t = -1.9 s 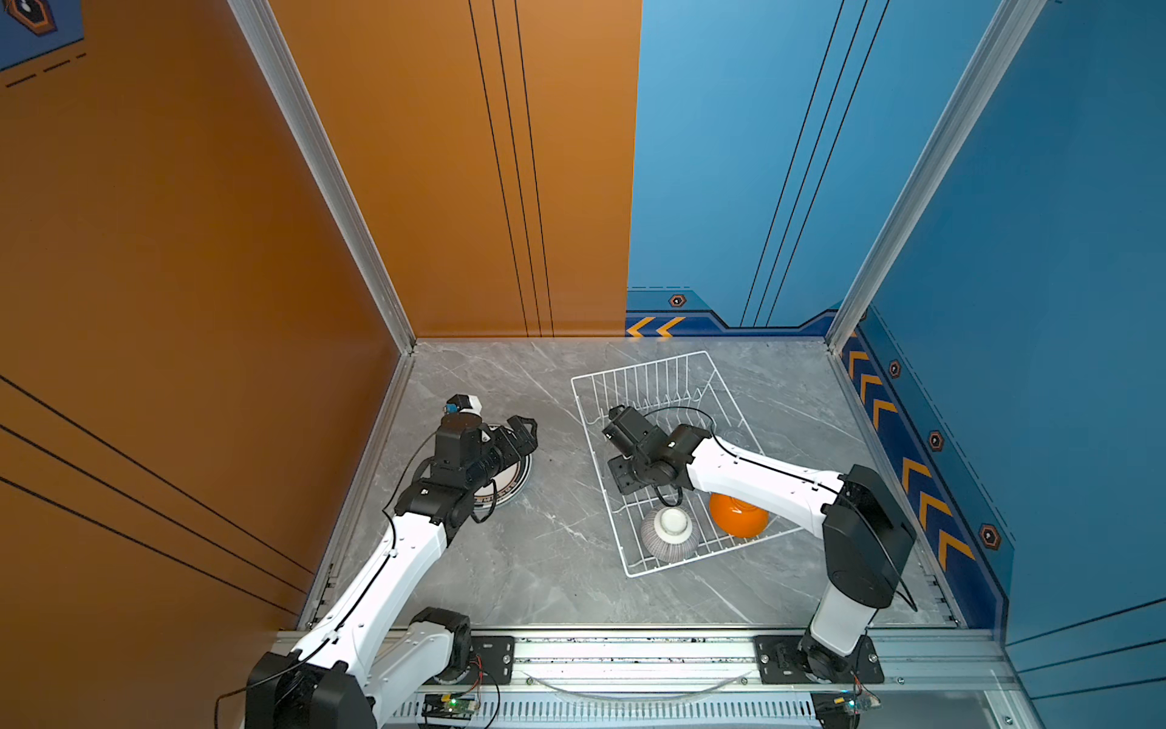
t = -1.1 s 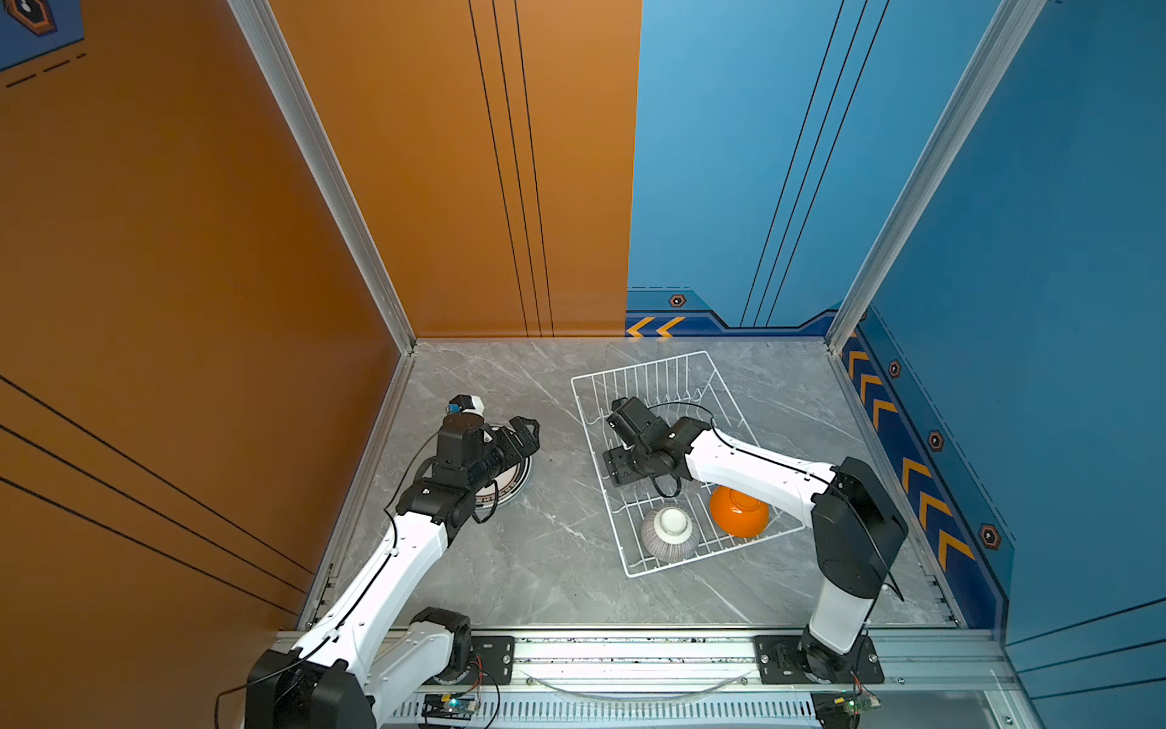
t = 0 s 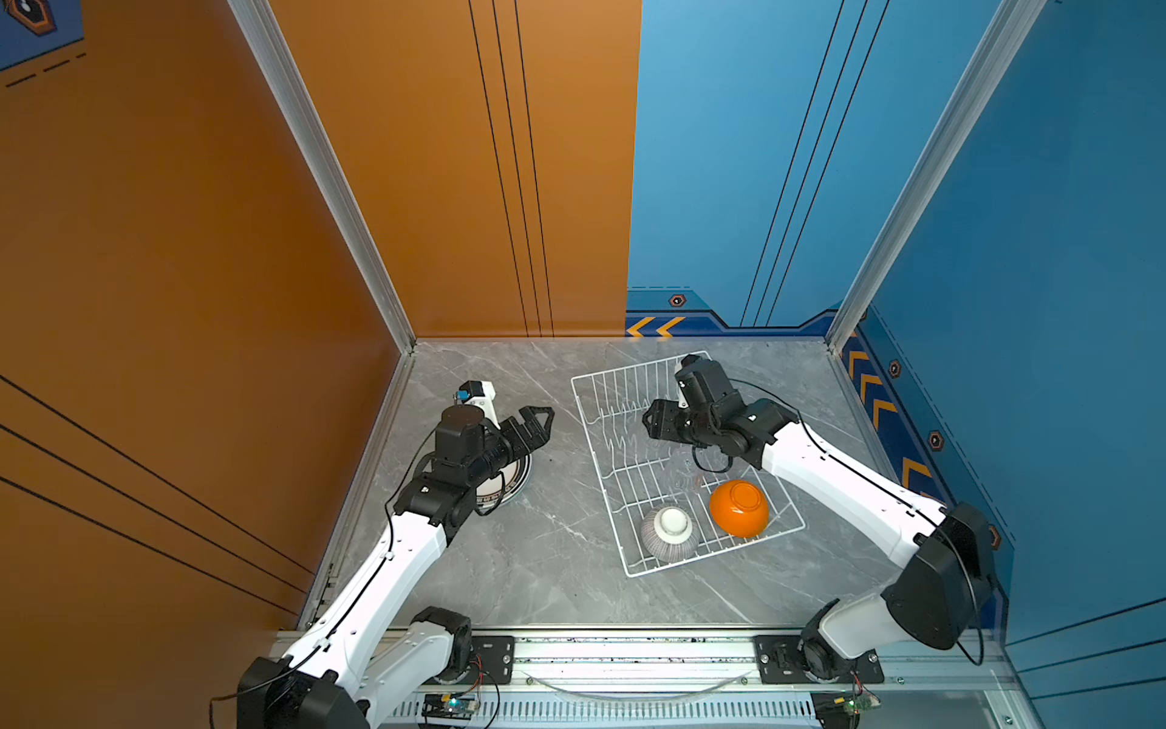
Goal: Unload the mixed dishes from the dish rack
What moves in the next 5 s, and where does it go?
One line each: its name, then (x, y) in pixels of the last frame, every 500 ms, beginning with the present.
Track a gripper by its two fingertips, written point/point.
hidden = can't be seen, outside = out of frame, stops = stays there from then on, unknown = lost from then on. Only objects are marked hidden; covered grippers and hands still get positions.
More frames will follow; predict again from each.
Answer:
clear drinking glass: (649, 430) (654, 408) (654, 396) (652, 389) (647, 386) (642, 387) (635, 392) (629, 397) (614, 401) (557, 395) (497, 401)
robot's left gripper: (520, 431)/(553, 412) (571, 415)/(597, 409) (614, 403)/(629, 405) (630, 398)/(640, 401) (637, 392)/(644, 394) (642, 391)/(645, 392) (642, 392)/(644, 393) (625, 401)/(627, 401) (610, 400)/(612, 400) (557, 386)/(559, 385) (495, 394)/(498, 393)
robot's right gripper: (645, 419)/(675, 424) (663, 389)/(687, 402) (656, 383)/(675, 399) (656, 376)/(671, 393) (651, 373)/(664, 391) (652, 365)/(663, 383) (651, 366)/(662, 387) (646, 373)/(663, 401) (651, 377)/(668, 405) (673, 407)/(705, 429) (672, 434)/(714, 445)

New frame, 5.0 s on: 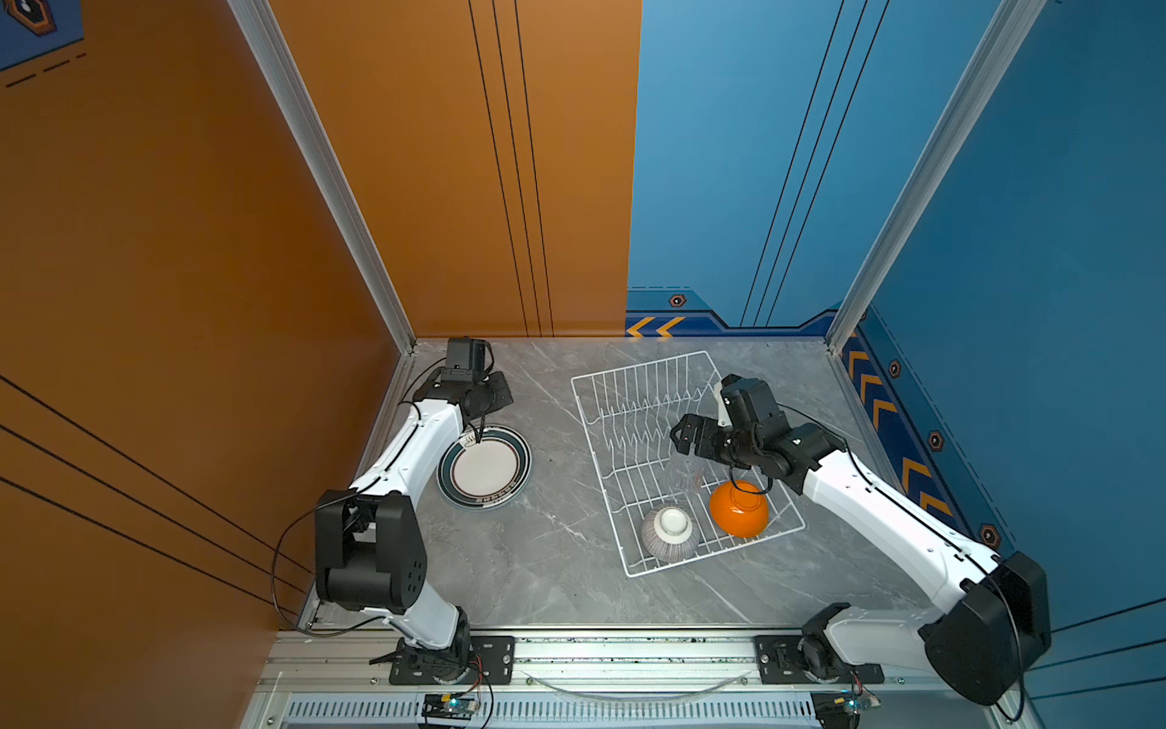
clear drinking glass: (497, 401) (481, 406) (465, 410) stops
clear drinking glass: (683, 467) (683, 467) (683, 467) (683, 467) (683, 467) (683, 467) (682, 459) (675, 435) (664, 405) (657, 389) (652, 383)
robot's left gripper: (495, 394)/(498, 393) (462, 395)/(465, 395) (455, 408)/(457, 407) (450, 416)/(463, 411) (437, 395)/(481, 379) (494, 410)/(541, 403) (519, 434)/(566, 428) (547, 430)/(591, 424) (589, 423)/(622, 422) (612, 409)/(635, 409) (626, 396)/(641, 396)
robot's right gripper: (672, 434)/(714, 445) (662, 454)/(704, 458) (664, 458)/(700, 459) (664, 461)/(698, 461) (665, 465)/(696, 464) (666, 464)/(696, 464) (672, 458)/(702, 461) (669, 430)/(697, 439) (666, 392)/(686, 409) (661, 371)/(675, 392) (657, 369)/(668, 390)

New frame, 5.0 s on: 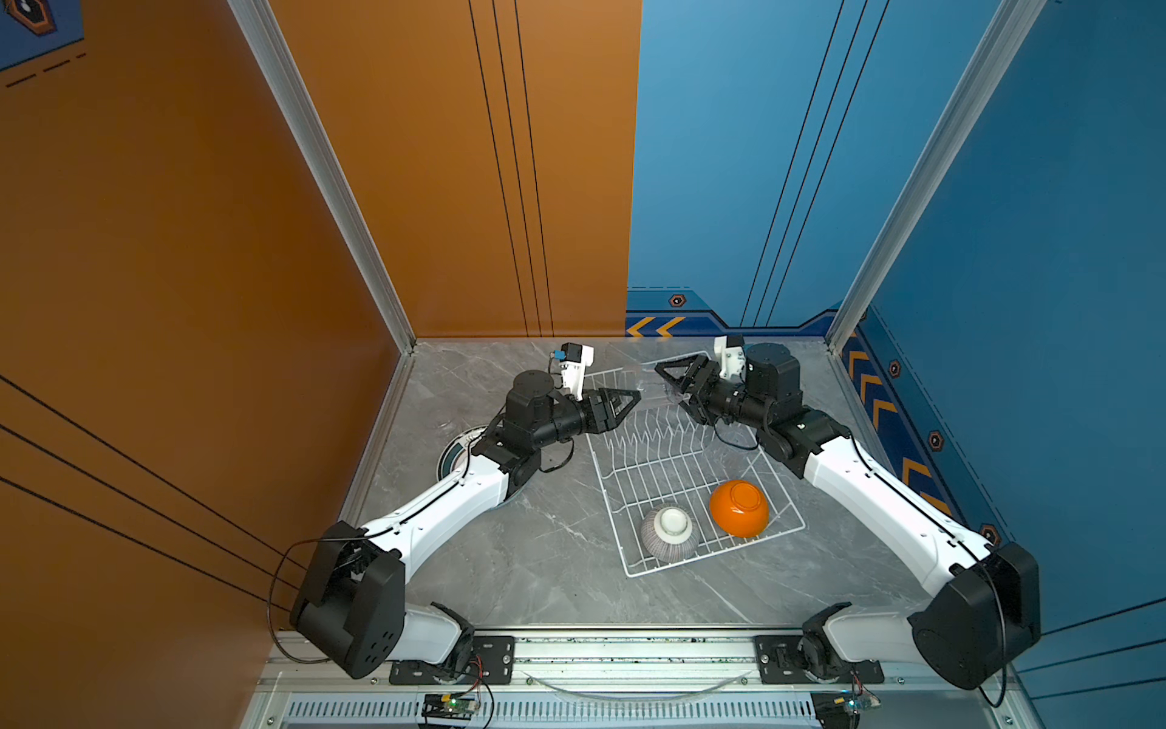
clear drinking glass: (652, 383) (650, 381) (650, 382) (647, 387) (625, 392) (593, 393) (528, 376) (520, 373) (519, 382) stops
robot's left gripper: (625, 397)/(640, 396) (639, 389)/(649, 390) (650, 389)/(653, 390) (653, 388)/(654, 388) (637, 407)/(639, 407) (593, 389)/(595, 388) (510, 378)/(512, 377) (513, 362)/(516, 361) (513, 380)/(516, 380) (508, 391)/(511, 391) (494, 391)/(526, 390)
robot's right gripper: (658, 368)/(669, 390) (656, 365)/(664, 387) (657, 363)/(663, 385) (658, 365)/(665, 393) (672, 377)/(687, 408) (698, 412)/(722, 442) (698, 438)/(732, 460) (696, 451)/(733, 468) (706, 455)/(747, 469) (708, 464)/(749, 478) (711, 474)/(753, 487)

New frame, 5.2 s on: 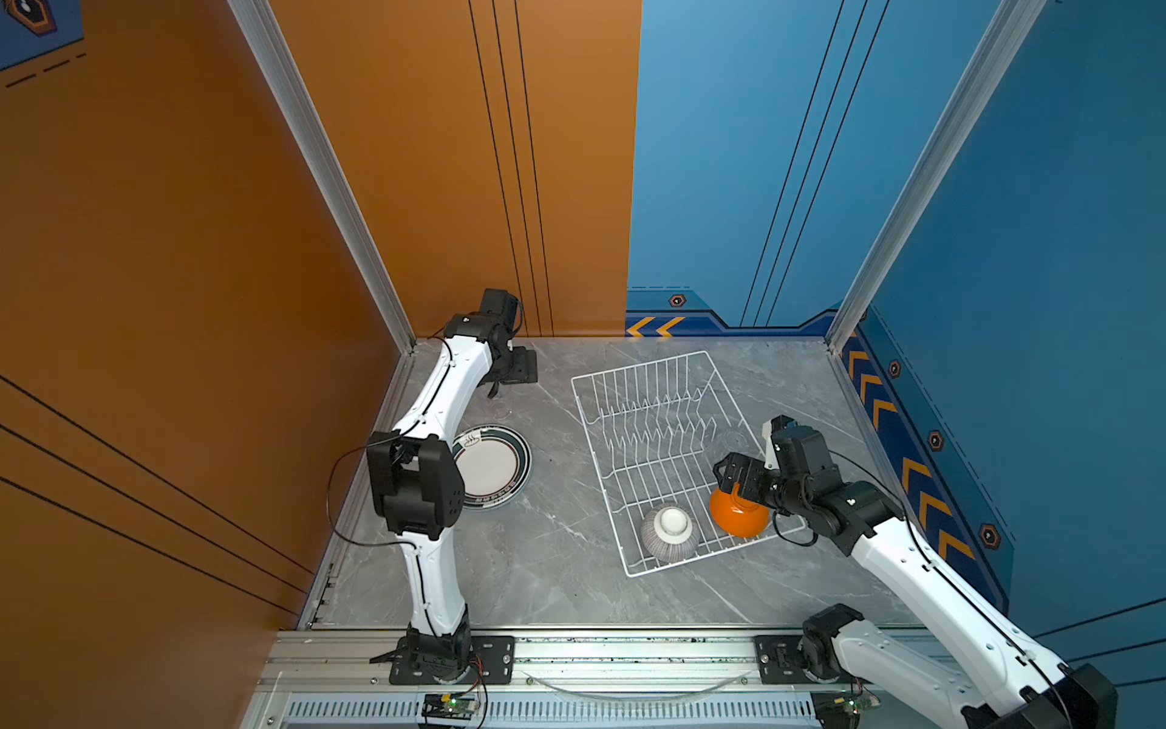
clear drinking glass: (703, 443) (703, 443) (703, 443) (703, 443) (703, 443) (703, 443) (700, 443) (698, 443) (687, 429) (677, 417) (669, 411)
robot's left gripper: (487, 380)/(530, 377) (520, 429)/(569, 433) (513, 438)/(562, 436) (516, 446)/(563, 442) (516, 448)/(564, 444) (517, 451)/(564, 446) (521, 453)/(567, 448) (525, 454)/(571, 448) (539, 448)/(582, 441) (562, 435)/(602, 429) (593, 423)/(629, 419)
robot's right gripper: (715, 469)/(758, 484) (719, 452)/(757, 465) (711, 436)/(749, 449) (710, 435)/(752, 446) (700, 435)/(742, 443) (692, 436)/(728, 439) (692, 437)/(724, 439) (691, 443)/(723, 443) (681, 426)/(712, 432) (678, 403)/(705, 416) (670, 402)/(693, 418)

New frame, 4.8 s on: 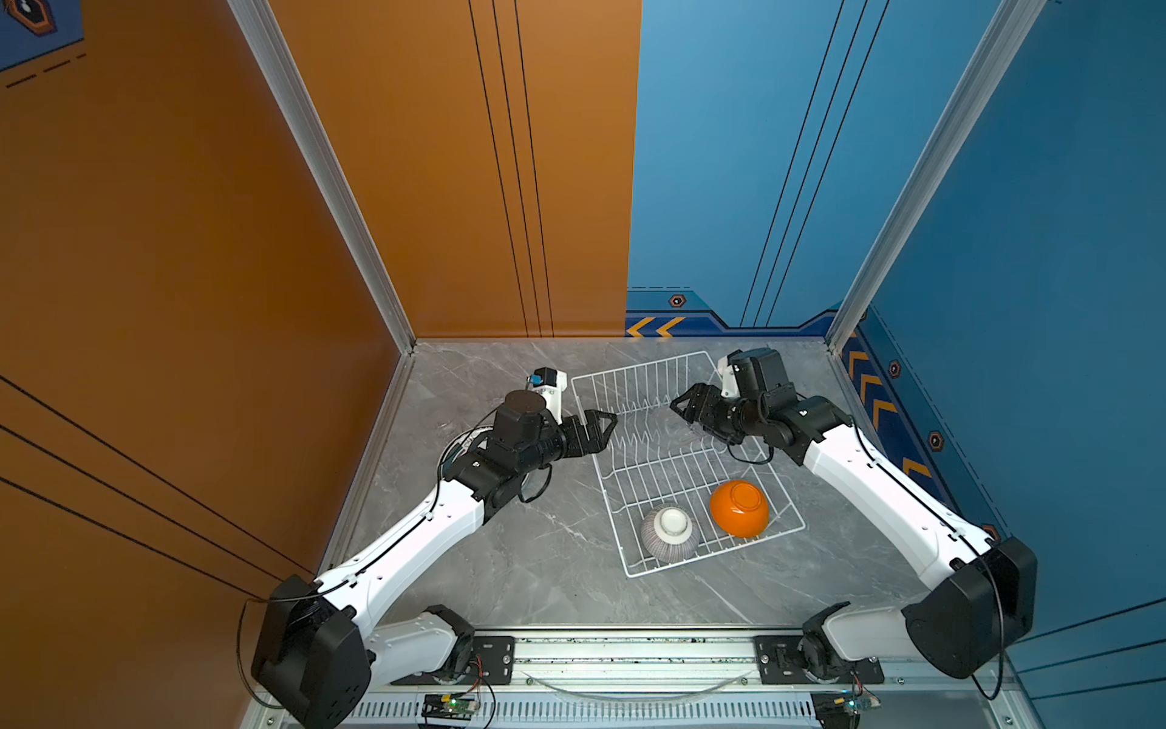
clear drinking glass: (672, 414) (665, 406) (663, 399) (664, 393) (668, 389) (660, 395) (623, 403) (561, 403) stops
robot's left gripper: (579, 424)/(616, 419) (611, 418)/(644, 416) (643, 410)/(661, 413) (657, 405)/(667, 407) (673, 401)/(675, 401) (657, 397)/(659, 397) (627, 401)/(630, 401) (547, 395)/(550, 394) stops
robot's right gripper: (673, 405)/(698, 420) (665, 396)/(685, 414) (662, 380)/(677, 400) (662, 374)/(674, 395) (666, 364)/(676, 387) (662, 371)/(676, 399) (667, 374)/(684, 405) (696, 414)/(728, 438) (712, 454)/(750, 476) (718, 456)/(756, 478) (720, 465)/(760, 484)

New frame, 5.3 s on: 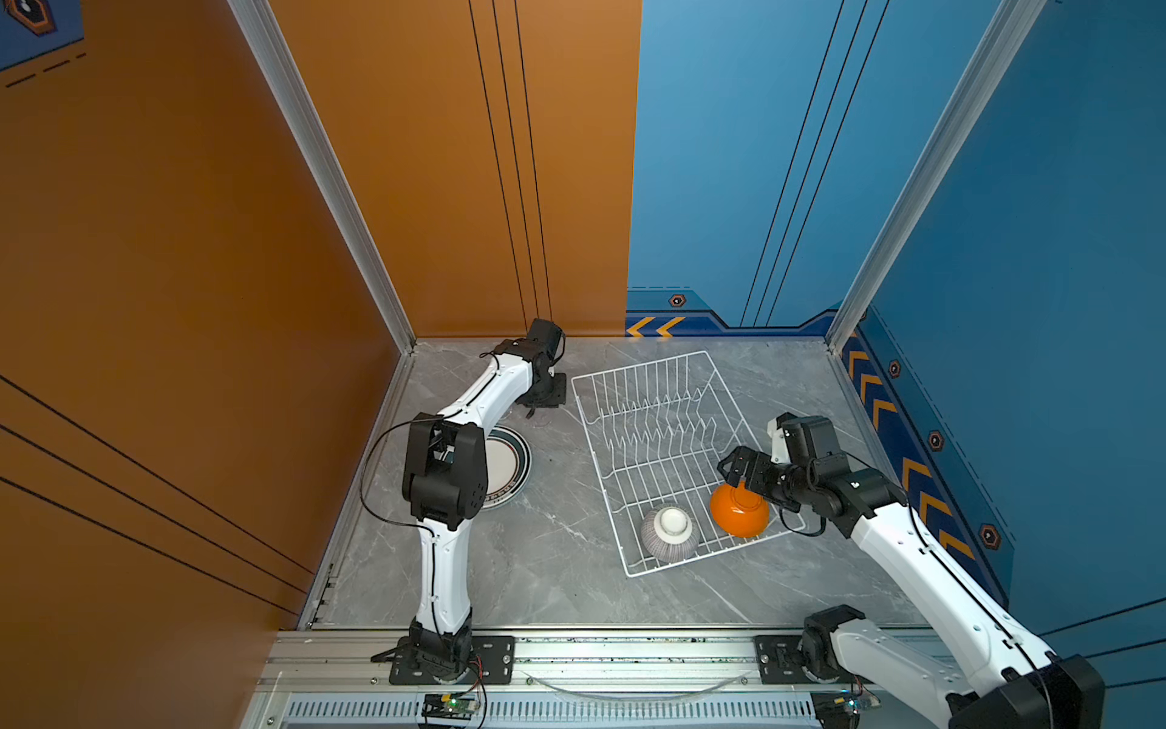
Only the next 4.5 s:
grey ribbed bowl with white foot: (669, 532) (669, 532) (669, 532) (668, 533) (667, 534) (661, 518) (653, 496) (644, 482) stops
robot's left gripper: (543, 401)/(554, 401) (526, 402)/(568, 398) (529, 408)/(575, 407) (534, 426)/(585, 428) (522, 426)/(573, 424) (529, 422)/(576, 418) (537, 423)/(582, 419) (542, 429)/(584, 424) stops
robot's right gripper: (720, 467)/(760, 485) (718, 476)/(760, 490) (698, 491)/(741, 496) (679, 510)/(721, 510) (665, 522)/(706, 522) (658, 513)/(698, 517) (657, 469)/(692, 482) (644, 467)/(678, 481) (641, 465)/(668, 479) (640, 463)/(668, 479)

